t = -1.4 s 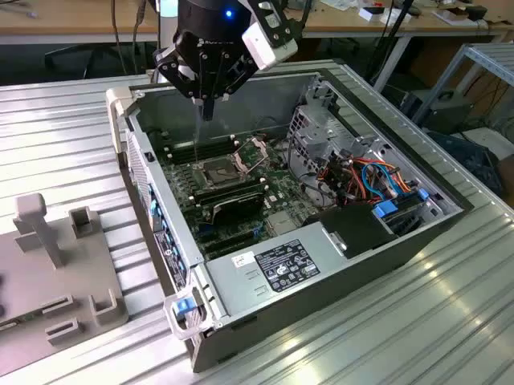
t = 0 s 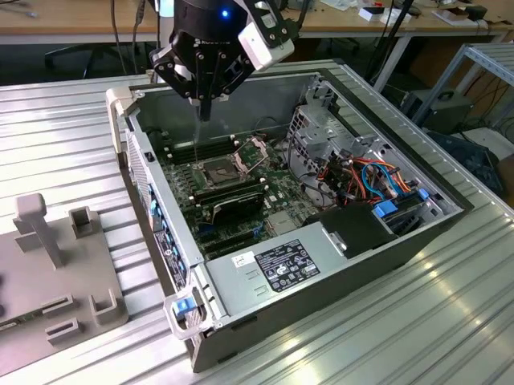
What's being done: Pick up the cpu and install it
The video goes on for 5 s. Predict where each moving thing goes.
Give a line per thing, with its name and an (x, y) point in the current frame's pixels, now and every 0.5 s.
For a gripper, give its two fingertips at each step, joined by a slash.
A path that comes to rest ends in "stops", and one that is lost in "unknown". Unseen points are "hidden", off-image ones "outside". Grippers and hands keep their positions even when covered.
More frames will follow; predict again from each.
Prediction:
gripper: (203, 118)/(203, 118) (202, 118)/(201, 118) (201, 118)/(201, 118) (200, 118)/(200, 118) (198, 119)/(198, 119) (197, 119)/(197, 119) (196, 119)/(196, 119) (195, 119)/(194, 119) stops

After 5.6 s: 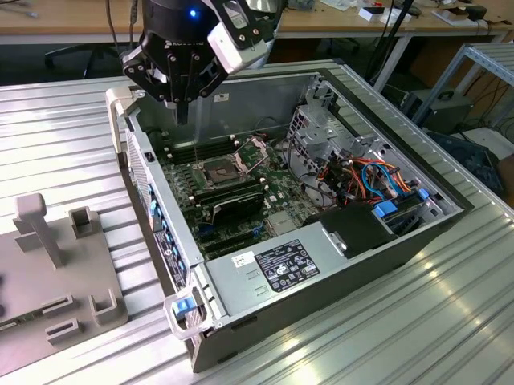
gripper: (182, 121)/(181, 122) (178, 122)/(178, 122) (178, 122)/(178, 122) (178, 122)/(177, 122) (175, 123)/(175, 123) (172, 123)/(172, 123) (172, 123)/(172, 123) (171, 123)/(171, 123) (167, 124)/(167, 124) stops

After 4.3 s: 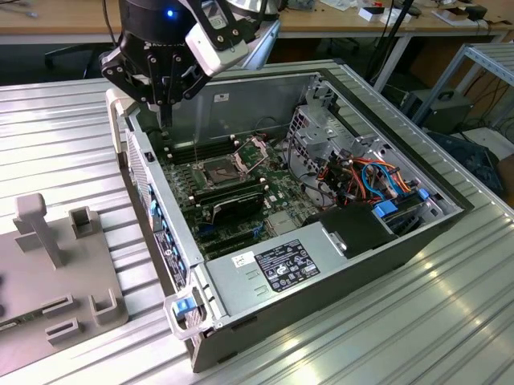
gripper: (166, 124)/(166, 124) (166, 124)/(165, 124) (165, 124)/(164, 124) (163, 125)/(162, 125) (161, 125)/(161, 125) (161, 125)/(161, 125) (161, 125)/(161, 125) (157, 125)/(157, 126) (153, 126)/(153, 126) (150, 127)/(149, 127) (146, 127)/(146, 127)

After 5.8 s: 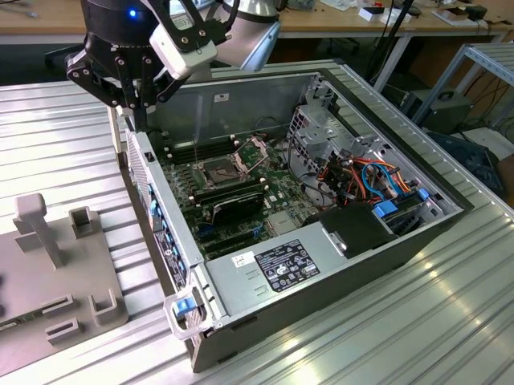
gripper: (142, 128)/(142, 128) (141, 128)/(140, 128) (139, 129)/(138, 129) (139, 129)/(138, 129) (138, 129)/(138, 129) (135, 129)/(134, 129) (130, 130)/(129, 130) (122, 132)/(121, 132) (114, 133)/(114, 133) (109, 134)/(109, 134) (105, 135)/(105, 135)

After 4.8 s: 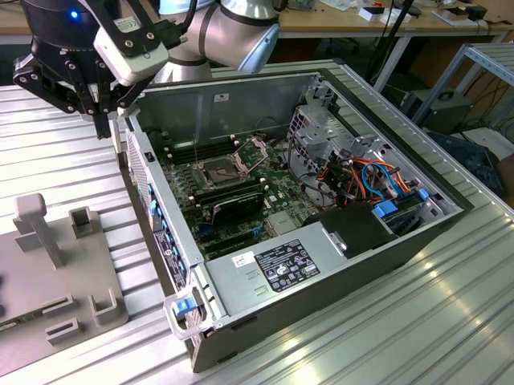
gripper: (107, 135)/(106, 135) (103, 135)/(102, 135) (100, 136)/(99, 136) (98, 136)/(98, 136) (98, 136)/(97, 136) (92, 137)/(92, 137) (85, 138)/(84, 138) (80, 139)/(79, 139) (76, 140)/(75, 140) stops

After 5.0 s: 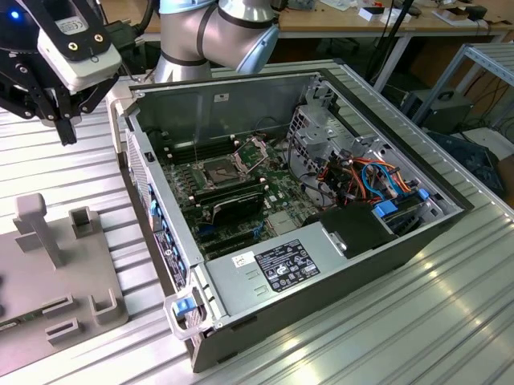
gripper: (73, 140)/(72, 141) (70, 141)/(69, 141) (67, 142)/(66, 142) (65, 142)/(65, 142) (64, 142)/(64, 142) (60, 143)/(60, 143) (56, 143)/(56, 144) (53, 144)/(52, 144) (52, 144)/(52, 144) (49, 145)/(49, 145) (41, 146)/(40, 146)

